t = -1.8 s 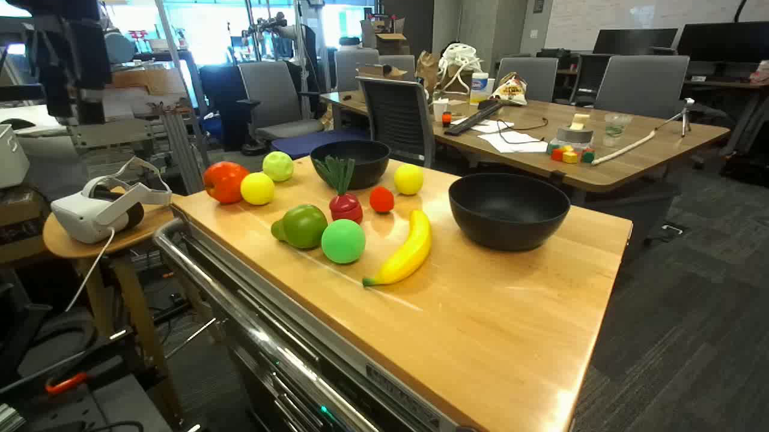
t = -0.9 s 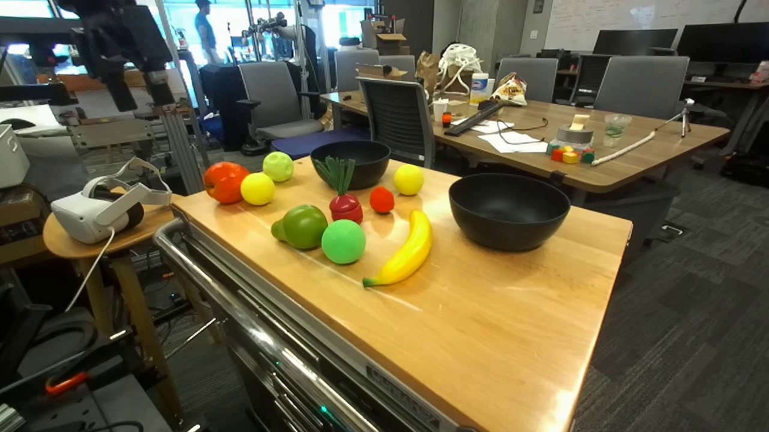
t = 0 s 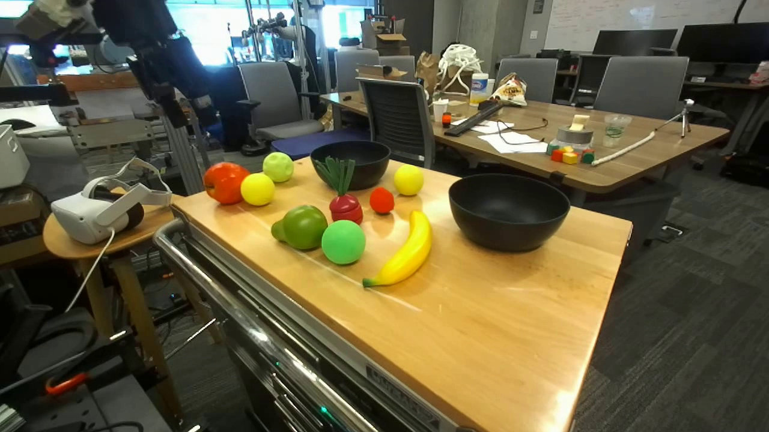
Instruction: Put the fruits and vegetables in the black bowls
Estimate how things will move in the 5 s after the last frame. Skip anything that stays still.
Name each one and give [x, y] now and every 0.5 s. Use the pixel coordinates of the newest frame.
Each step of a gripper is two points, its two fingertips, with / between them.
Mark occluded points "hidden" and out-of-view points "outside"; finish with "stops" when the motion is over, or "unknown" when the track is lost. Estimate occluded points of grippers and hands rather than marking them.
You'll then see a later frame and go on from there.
yellow ball: [257, 188] [257, 188] [256, 189] [255, 190] [258, 126] [274, 88] [316, 112] [336, 136] [348, 157] [353, 161] [358, 163]
gripper: [212, 123]/[184, 126] [255, 165]/[234, 155] [270, 189]/[253, 174] [266, 206]/[257, 196] [276, 175]/[267, 170] [292, 90]/[281, 92] [335, 130]/[323, 132] [354, 137]/[335, 141] [349, 122]/[315, 125] [264, 122]/[235, 116] [259, 137]/[231, 132]

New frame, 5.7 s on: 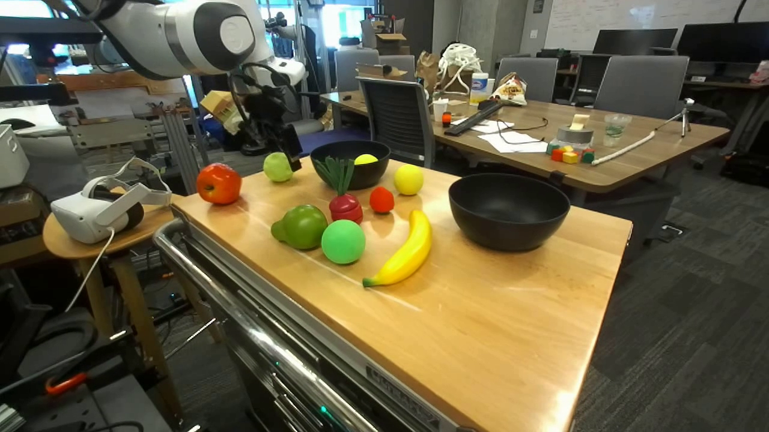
light green apple: [278, 167] [278, 165] [279, 162] [304, 106] [325, 121] [335, 157] [338, 165] stops
gripper: [296, 169]/[278, 157] [290, 175]/[275, 161] [287, 178]/[277, 169] [319, 110]/[307, 106] [341, 154]/[329, 148] [348, 169]/[327, 160] [399, 113]/[368, 114] [409, 129]/[379, 126] [444, 144]/[424, 131] [437, 187]/[431, 169] [423, 196]/[422, 178]

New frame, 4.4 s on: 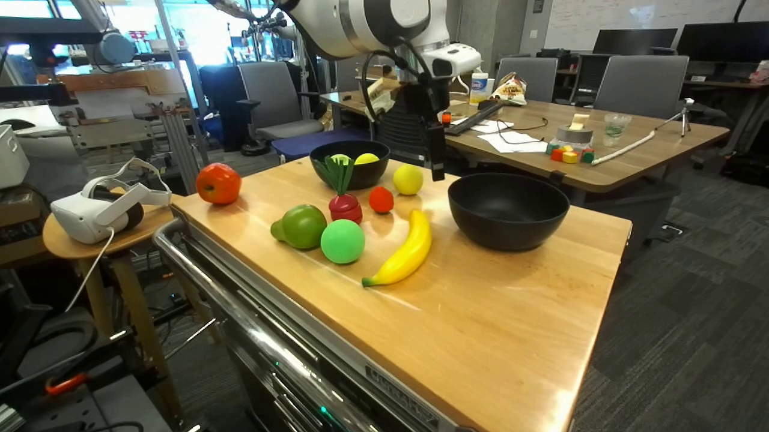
yellow ball: [408, 180] [408, 180] [433, 158] [460, 134] [487, 115] [508, 137] [501, 180] [531, 212] [512, 214] [493, 217] [485, 219]
gripper: [440, 181]/[432, 164] [425, 195]/[424, 177] [417, 197]/[418, 185] [427, 177]/[426, 168] [520, 119]/[507, 118] [535, 148]/[519, 149] [515, 170]/[492, 171] [477, 109]/[446, 114] [388, 139]/[363, 135] [367, 163]/[347, 152] [353, 177]/[335, 165]

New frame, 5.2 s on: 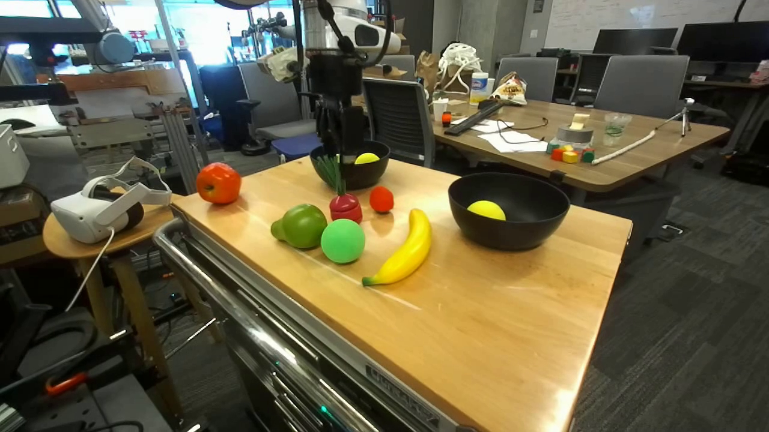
red radish with green leaves: [342, 197] [342, 197] [368, 172] [439, 145] [493, 143] [487, 187] stops
red strawberry: [381, 199] [381, 199] [391, 201] [393, 194] stops
gripper: [348, 179]/[331, 168] [340, 189]/[334, 184] [358, 167]/[357, 166] [455, 102]/[454, 102] [491, 130]/[489, 129] [488, 150]/[479, 147] [465, 60]/[435, 63] [426, 29]/[392, 33] [386, 70]/[345, 75] [388, 87]/[341, 85] [421, 133]/[374, 134]

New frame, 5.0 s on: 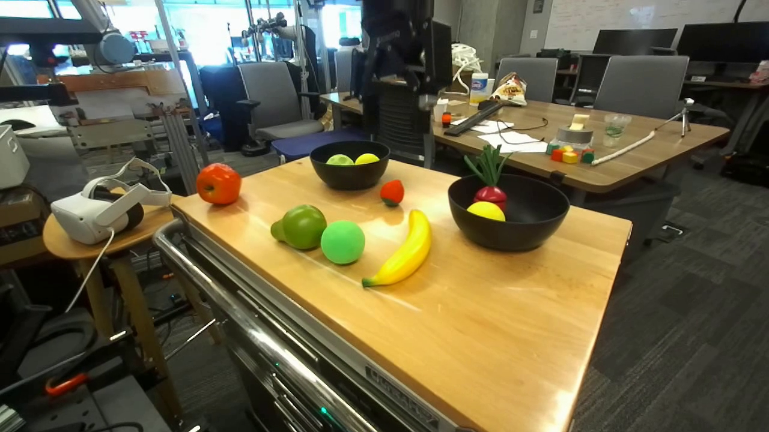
yellow banana: [407, 253] [407, 253] [407, 253] [407, 253] [408, 253] [410, 253] [416, 217] [442, 208] [434, 214] [425, 222] [422, 223]
gripper: [421, 133]/[374, 134] [397, 192]/[361, 168] [419, 212]/[379, 205] [434, 249]/[393, 241] [438, 281]/[401, 270] [425, 289]/[410, 283] [425, 264]/[425, 264] [415, 175]/[415, 175] [384, 150]/[374, 152] [380, 133]/[350, 136] [265, 72]/[237, 60]

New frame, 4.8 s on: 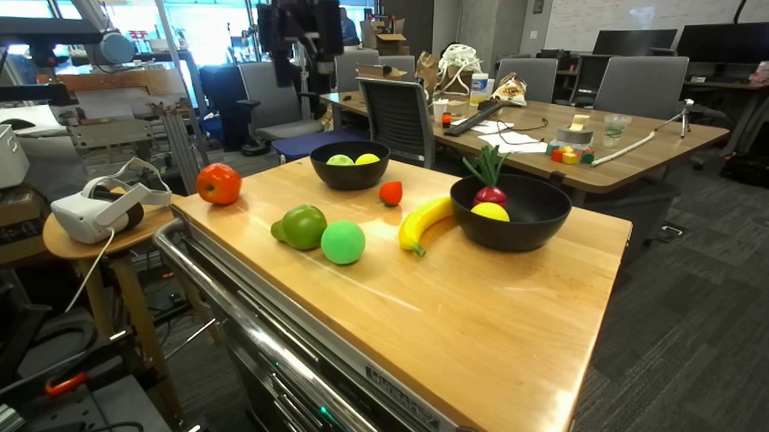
gripper: [322, 93]/[287, 88] [225, 57]/[202, 41] [249, 103]/[227, 85] [299, 152]/[279, 130] [356, 129]/[321, 126] [406, 81]/[368, 87] [412, 80]/[375, 84] [386, 163]/[352, 152] [406, 204]/[370, 195] [422, 235]/[385, 225] [417, 239]/[397, 234]

